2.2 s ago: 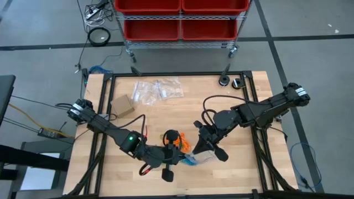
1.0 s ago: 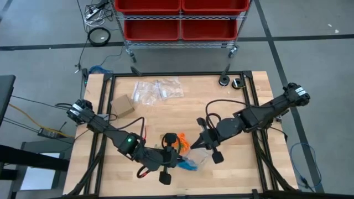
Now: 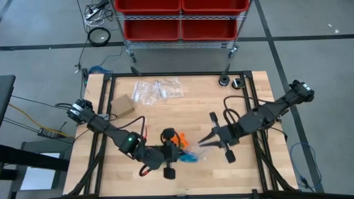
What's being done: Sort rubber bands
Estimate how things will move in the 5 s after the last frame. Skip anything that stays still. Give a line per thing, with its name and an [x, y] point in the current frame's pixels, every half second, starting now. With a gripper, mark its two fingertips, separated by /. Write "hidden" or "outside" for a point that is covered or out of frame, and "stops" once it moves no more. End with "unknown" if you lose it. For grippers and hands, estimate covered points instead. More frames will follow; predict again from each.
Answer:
clear zip bag: [194, 153] [192, 147] [191, 143] [191, 145] [190, 147] [189, 146] [190, 149] [188, 149] stops
blue rubber bands: [188, 158] [188, 152] [188, 147] [188, 150] [188, 152] [187, 149] [188, 153] [186, 152] [186, 153] [186, 155] [183, 154]
robot's left gripper: [188, 151]/[188, 151] [190, 143]/[190, 143] [189, 142]/[189, 142] [190, 144]/[190, 144] [189, 146]/[189, 146] [187, 146]/[187, 146] [189, 147]/[189, 147] [189, 150]/[189, 150] [190, 151]/[190, 151] [190, 151]/[190, 151] [188, 147]/[188, 147]
robot's right gripper: [200, 147]/[199, 145] [193, 152]/[192, 149] [191, 146]/[189, 140] [188, 142]/[188, 142] [186, 140]/[186, 140] [189, 148]/[189, 146] [187, 147]/[186, 143] [188, 147]/[187, 144] [187, 152]/[186, 148] [186, 148]/[185, 148] [184, 143]/[184, 143]

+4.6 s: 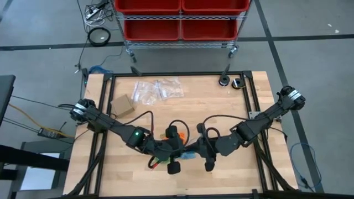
clear zip bag: [188, 151] [185, 150] [183, 149] [182, 149] [188, 156] [194, 163] [193, 163] [191, 162] [186, 158] [189, 163] [192, 166]
blue rubber bands: [186, 155] [182, 153] [179, 151] [177, 151] [181, 158] [186, 166] [184, 165] [180, 163] [177, 159] [180, 166] [183, 171]
robot's left gripper: [189, 150]/[189, 150] [188, 147]/[188, 147] [184, 143]/[184, 143] [180, 146]/[180, 146] [181, 157]/[181, 157] [185, 165]/[185, 165] [186, 164]/[186, 164] [183, 162]/[183, 162] [181, 157]/[181, 157] [181, 163]/[181, 163] [183, 166]/[183, 166]
robot's right gripper: [185, 148]/[185, 147] [183, 142]/[183, 142] [182, 142]/[182, 142] [183, 146]/[183, 146] [189, 153]/[188, 150] [192, 159]/[189, 154] [188, 167]/[185, 163] [184, 163]/[184, 162] [190, 173]/[190, 173] [188, 160]/[186, 157] [192, 165]/[188, 159]

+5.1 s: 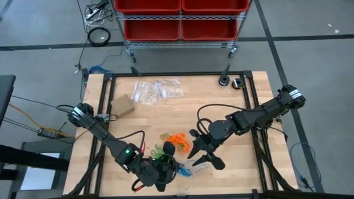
clear zip bag: [192, 167] [192, 164] [192, 162] [191, 157] [190, 154] [191, 152] [192, 152] [192, 152] [191, 149] [190, 150] [189, 154]
blue rubber bands: [184, 171] [186, 168] [188, 164] [186, 159] [186, 155] [189, 153] [191, 151] [192, 151] [191, 149] [189, 151] [188, 156]
robot's left gripper: [184, 166]/[184, 166] [186, 167]/[186, 167] [187, 163]/[187, 163] [186, 155]/[186, 155] [185, 150]/[185, 156] [181, 150]/[182, 158] [184, 148]/[186, 156] [185, 150]/[186, 155] [185, 151]/[185, 151] [181, 154]/[181, 154] [184, 155]/[184, 155]
robot's right gripper: [193, 165]/[188, 159] [193, 166]/[189, 160] [189, 161]/[189, 161] [188, 156]/[188, 156] [187, 151]/[187, 151] [187, 149]/[187, 149] [189, 147]/[189, 147] [189, 147]/[189, 147] [189, 146]/[189, 146] [192, 149]/[191, 143] [187, 157]/[184, 147]

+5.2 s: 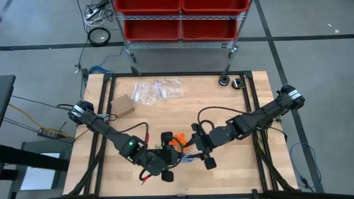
clear zip bag: [188, 155] [184, 150] [181, 152] [181, 152] [183, 155] [185, 156] [184, 154] [184, 152] [184, 152] [188, 152] [191, 148]
blue rubber bands: [188, 158] [184, 152] [182, 153] [181, 153] [183, 156] [185, 158] [183, 156] [182, 155] [182, 154] [186, 155] [188, 150]
robot's left gripper: [185, 154]/[185, 154] [179, 151]/[179, 151] [173, 155]/[173, 155] [170, 156]/[170, 156] [171, 158]/[171, 158] [175, 158]/[175, 158] [175, 158]/[175, 158] [171, 158]/[171, 158] [169, 156]/[169, 156] [169, 156]/[169, 157] [172, 151]/[174, 158]
robot's right gripper: [186, 157]/[183, 148] [196, 144]/[195, 135] [199, 145]/[198, 136] [203, 149]/[201, 141] [203, 149]/[201, 141] [200, 151]/[198, 143] [199, 147]/[198, 146] [200, 145]/[200, 144] [200, 145]/[200, 145] [201, 145]/[201, 145] [200, 141]/[200, 141]

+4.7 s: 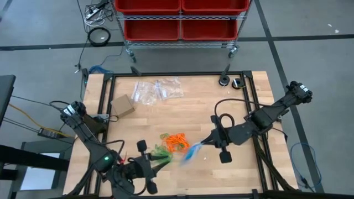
clear zip bag: [191, 152] [190, 145] [192, 139] [195, 138] [194, 139] [193, 139] [194, 142] [196, 146] [195, 149] stops
blue rubber bands: [189, 155] [188, 146] [190, 141] [194, 140] [194, 140] [191, 140] [192, 143] [196, 147] [195, 150] stops
robot's left gripper: [168, 157]/[169, 161] [182, 142]/[184, 149] [196, 135]/[199, 143] [195, 127]/[197, 135] [190, 128]/[192, 135] [191, 134]/[191, 135] [190, 138]/[190, 138] [192, 141]/[192, 141] [192, 145]/[192, 145] [192, 149]/[192, 149] [192, 149]/[192, 152]
robot's right gripper: [202, 144]/[202, 144] [198, 138]/[198, 138] [198, 133]/[198, 133] [193, 133]/[193, 133] [193, 135]/[193, 135] [195, 136]/[195, 136] [198, 140]/[197, 135] [196, 145]/[195, 141] [197, 149]/[196, 148] stops

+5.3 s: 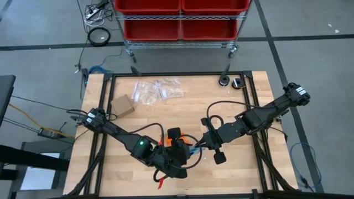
robot's left gripper: [192, 144]/[193, 151] [191, 144]/[192, 144] [184, 145]/[184, 145] [186, 146]/[186, 146] [192, 148]/[192, 148] [193, 148]/[193, 148] [191, 146]/[192, 149] [188, 146]/[189, 146] [184, 146]/[184, 149] [181, 150]/[182, 152] [178, 151]/[178, 151]

